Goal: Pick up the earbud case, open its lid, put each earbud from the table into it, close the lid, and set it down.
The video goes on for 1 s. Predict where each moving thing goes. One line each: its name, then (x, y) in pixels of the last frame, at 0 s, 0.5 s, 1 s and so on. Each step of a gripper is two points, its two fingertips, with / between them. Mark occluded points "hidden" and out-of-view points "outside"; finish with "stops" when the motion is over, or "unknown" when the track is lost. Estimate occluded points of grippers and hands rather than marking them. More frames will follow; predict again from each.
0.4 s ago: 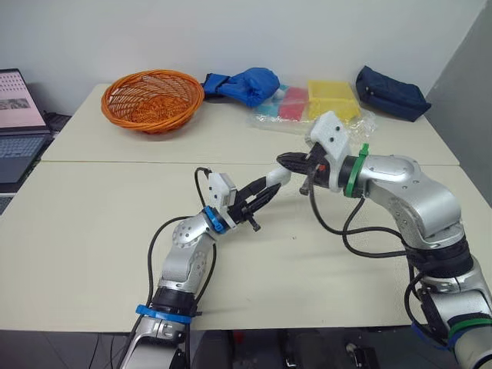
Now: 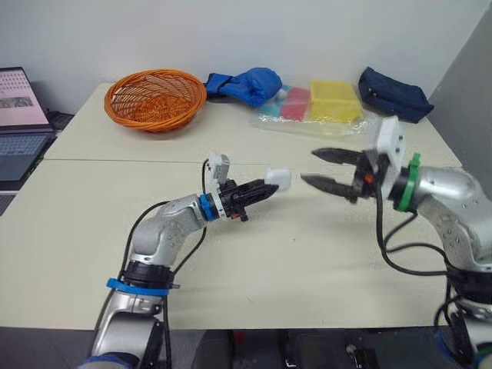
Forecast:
white earbud case: (278, 180) (271, 211) (261, 218)
left gripper: (278, 186)/(274, 180) (272, 212)/(268, 214) (264, 219)/(261, 222)
right gripper: (311, 152)/(301, 177) (313, 200)/(307, 238) (308, 193)/(299, 230)

